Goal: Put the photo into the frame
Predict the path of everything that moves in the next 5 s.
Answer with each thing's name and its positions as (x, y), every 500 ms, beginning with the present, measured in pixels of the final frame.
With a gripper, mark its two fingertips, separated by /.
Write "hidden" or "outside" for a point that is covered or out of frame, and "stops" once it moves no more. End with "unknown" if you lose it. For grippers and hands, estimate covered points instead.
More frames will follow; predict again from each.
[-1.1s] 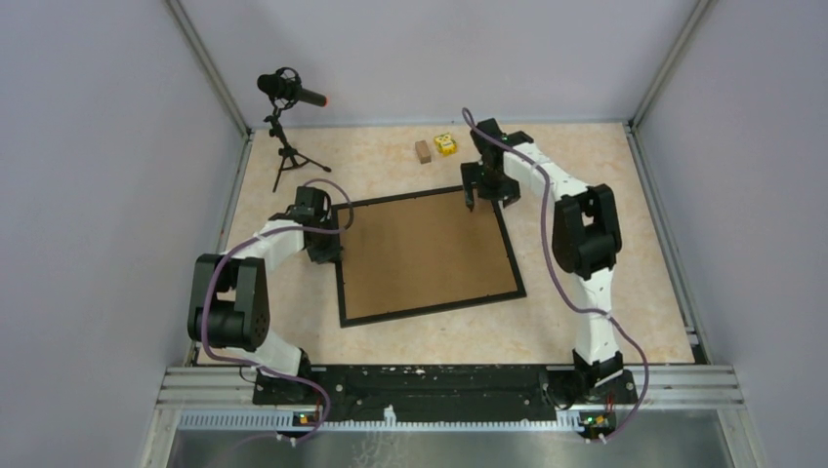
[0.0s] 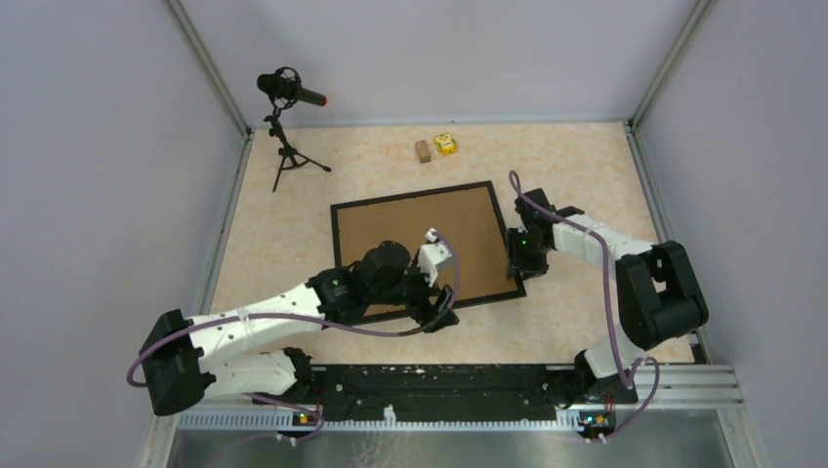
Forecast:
black picture frame with cat photo: (422, 251) (419, 249) (414, 251) (414, 253) (414, 253) (414, 247) (414, 241) (439, 219) (466, 197) (452, 217) (427, 251)
robot's left gripper: (442, 294)/(458, 319) (459, 311)/(474, 344) (457, 288)/(471, 318) (447, 303)/(464, 337) (450, 313)/(464, 349) (456, 293)/(469, 327) (455, 281)/(457, 290) (467, 249)/(469, 253) (471, 202)/(476, 207) (401, 164)/(405, 164) (355, 231)/(357, 228)
robot's right gripper: (509, 276)/(522, 277) (519, 274)/(520, 274) (514, 263)/(514, 263) (498, 278)/(510, 278) (505, 280)/(506, 280) (507, 276)/(508, 276) (504, 266)/(505, 266) (516, 159)/(552, 164) (573, 134)/(618, 142) (541, 156)/(584, 164) (498, 223)/(531, 231)

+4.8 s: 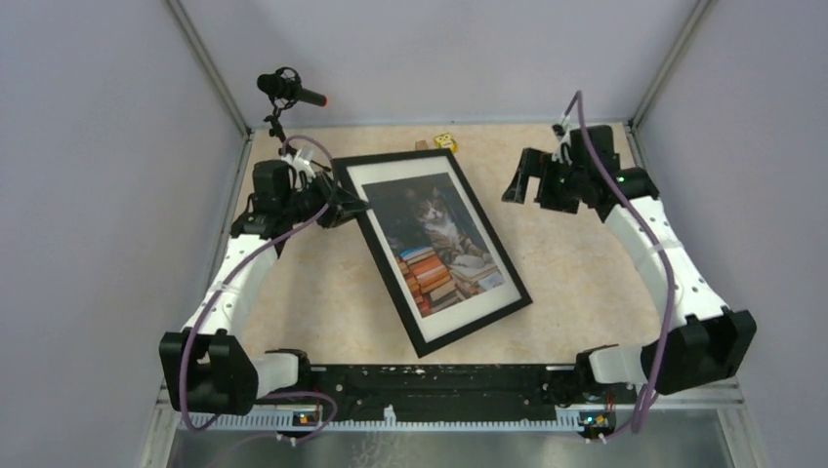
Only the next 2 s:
black picture frame with cat photo: (432, 240) (418, 265) (406, 270) stops
robot's left gripper: (369, 207)/(371, 205) (346, 243)/(348, 239) (311, 236)/(334, 218) (344, 143)/(377, 154) (298, 124)/(337, 150)
robot's right gripper: (506, 195)/(541, 202) (495, 222)/(527, 229) (505, 214)/(540, 218) (548, 176)/(588, 170) (609, 183)/(656, 172)

